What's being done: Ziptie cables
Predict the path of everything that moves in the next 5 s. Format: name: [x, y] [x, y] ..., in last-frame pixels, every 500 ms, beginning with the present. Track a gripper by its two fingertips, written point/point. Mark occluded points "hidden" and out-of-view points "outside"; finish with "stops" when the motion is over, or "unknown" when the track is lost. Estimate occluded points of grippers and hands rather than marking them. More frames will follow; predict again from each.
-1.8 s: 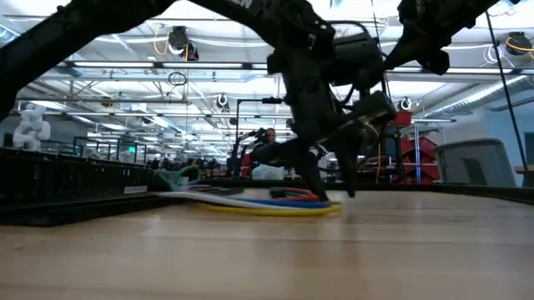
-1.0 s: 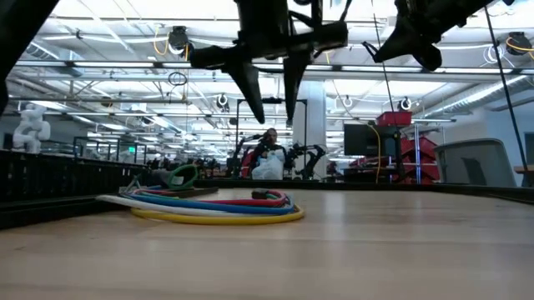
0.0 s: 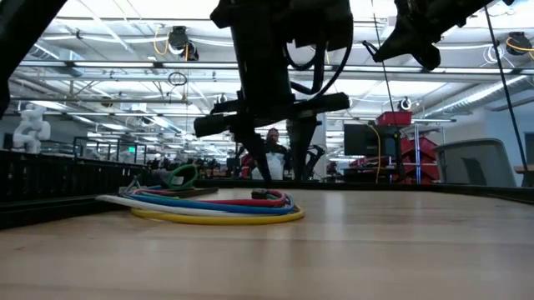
multicolored cable bundle: [215, 207] [215, 207] [212, 206] [207, 196] [198, 150] [189, 104] [198, 107] [205, 107] [212, 107] [229, 106] [240, 105]
black zip tie: [369, 47] [369, 46] [367, 43] [360, 38] [333, 27] [306, 17] [295, 13] [296, 15] [296, 15] [300, 13] [307, 16]
long black duct cover: [96, 205] [96, 205] [96, 205] [104, 204] [141, 197] [179, 191] [185, 191] [189, 191] [191, 191] [200, 191] [206, 192]
robot's left gripper: [271, 182]/[298, 175] [254, 186]/[281, 180] [263, 226]/[279, 223] [283, 147]/[286, 147] [225, 62]/[225, 63] [251, 34]/[250, 34] [268, 38]/[268, 38] [273, 37]/[273, 37] [279, 35]/[279, 35] [296, 32]/[296, 32] [302, 25]/[303, 25]
robot's right gripper: [374, 60]/[374, 60] [374, 59]/[374, 59] [373, 58]/[373, 58] [369, 50]/[369, 50] [361, 31]/[361, 32] [314, 34]/[314, 34] [301, 32]/[301, 32] [300, 34]/[300, 34] [299, 39]/[299, 39] stops

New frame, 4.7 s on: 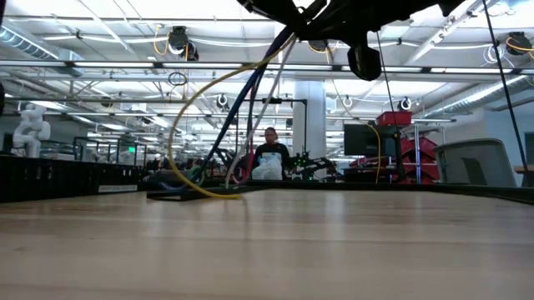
multicolored cable bundle: [239, 106] [241, 105] [243, 103] [245, 103] [241, 104] [233, 105] [239, 101] [253, 95] [262, 87] [269, 80] [268, 80]
black zip tie: [303, 14] [310, 17] [317, 20] [315, 35] [301, 63] [281, 75] [288, 64] [291, 46] [297, 37] [302, 30] [301, 30]
robot's left gripper: [304, 23]/[304, 23] [303, 25]/[303, 24] [303, 23]/[304, 22] [302, 24]/[303, 23] [297, 31]/[298, 31] [284, 33]/[284, 33] [284, 17]/[285, 16] outside outside stops
robot's right gripper: [299, 39]/[299, 39] [300, 35]/[301, 39] [299, 26]/[304, 46] [299, 22]/[305, 44] [300, 18]/[305, 39] outside/[304, 21] [310, 37]/[314, 49] [295, 15]/[298, 29] [293, 5]/[296, 20] stops

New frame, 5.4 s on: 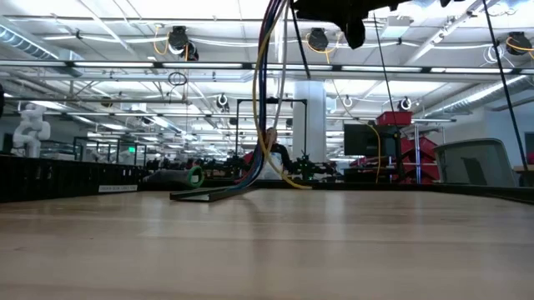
multicolored cable bundle: [266, 79] [261, 85] [265, 86] [270, 88] [268, 88] [275, 88] [238, 88] [201, 88] [184, 106] [199, 153] [213, 199]
black zip tie: [299, 32] [292, 40] [295, 43] [300, 47] [295, 52] [305, 58] [278, 61] [251, 63] [255, 86] [307, 139] [360, 192]
long black duct cover: [214, 193] [214, 193] [214, 193] [214, 193] [214, 193] [214, 193] [209, 192] [204, 190] [200, 189] stops
robot's left gripper: outside [284, 2]/[285, 2] [289, 2]/[290, 1] outside [295, 3]/[296, 2] [278, 9]/[284, 1] [218, 25]/[221, 21] [199, 1]/outside outside [210, 13]/[212, 12] [270, 28]/[274, 18]
robot's right gripper: [295, 7]/[297, 14] outside/[313, 4] outside outside/[300, 2] outside outside [335, 87]/[336, 88] outside [287, 92]/[288, 93] [320, 149]/[326, 151] [353, 109]/[367, 111]

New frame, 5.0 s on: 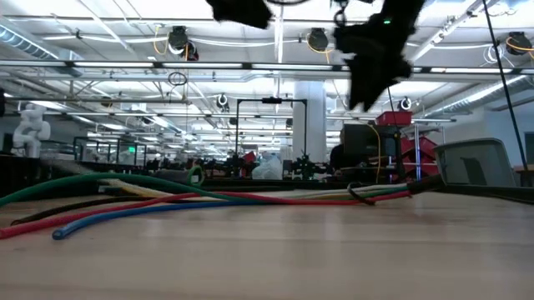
black zip tie: [360, 192] [363, 188] [365, 187] [365, 187] [365, 187] [367, 188] [372, 192] stops
robot's left gripper: [270, 28]/[274, 18] [326, 126]/[340, 105] [323, 133]/[337, 114] [321, 135]/[335, 118] [322, 136]/[337, 118] [324, 133]/[339, 115] [320, 137]/[333, 121] [385, 169]/[397, 143] [389, 182]/[405, 160] [380, 164]/[398, 149] [362, 180]/[383, 170]
robot's right gripper: [353, 109]/[367, 111] [391, 119]/[411, 143] [384, 134]/[404, 163] [370, 159]/[392, 186] [371, 170]/[388, 189] [377, 177]/[387, 187] [419, 137]/[434, 155] [425, 88]/[436, 110] [434, 83]/[444, 106] [433, 79]/[442, 103] [429, 73]/[438, 97]

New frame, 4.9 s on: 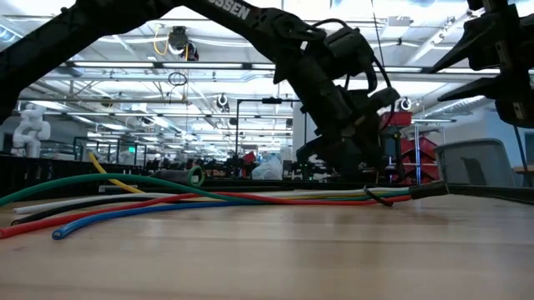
multicolored cable bundle: [213, 200] [213, 200] [213, 200] [213, 200] [213, 199] [212, 196] [215, 198] [220, 199] [225, 201] stops
black zip tie: [375, 194] [374, 194] [375, 194] [375, 194] [376, 192] [378, 169] [377, 168] [361, 177] [344, 186] stops
robot's left gripper: [362, 179]/[383, 169] [367, 203]/[390, 193] [391, 193]/[414, 178] [400, 184]/[407, 179] [408, 175]/[408, 175] [394, 124]/[394, 124] [383, 131]/[383, 131] [379, 135]/[379, 135] [370, 143]/[370, 143] [362, 151]/[367, 147] [353, 169]/[370, 159]
robot's right gripper: [429, 73]/[439, 97] [428, 67]/[437, 92] [426, 59]/[433, 84] [426, 59]/[433, 84] [426, 56]/[433, 81] [462, 74]/[460, 100] [427, 148]/[439, 162] [363, 126]/[375, 140] [401, 112]/[408, 132] [453, 128]/[458, 146] outside

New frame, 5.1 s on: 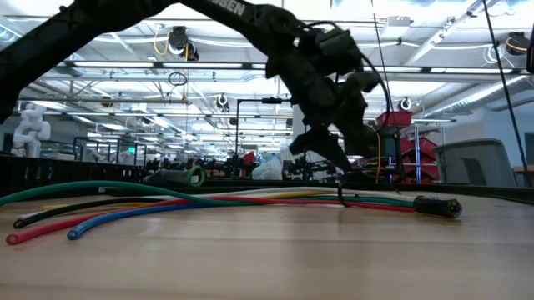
robot's left gripper: [352, 167]/[369, 153] [358, 184]/[374, 162] [374, 176]/[385, 155] [378, 164]/[378, 164] [382, 155]/[382, 155] [383, 150]/[383, 150] [379, 150]/[379, 150] [374, 157]/[374, 157] [377, 139]/[377, 139] [367, 119]/[367, 119] [318, 147]/[321, 141]
robot's right gripper: outside outside outside outside [381, 116]/[396, 135] [360, 144]/[376, 163] [361, 160]/[362, 162] [349, 168]/[349, 168] [340, 167]/[340, 167] stops

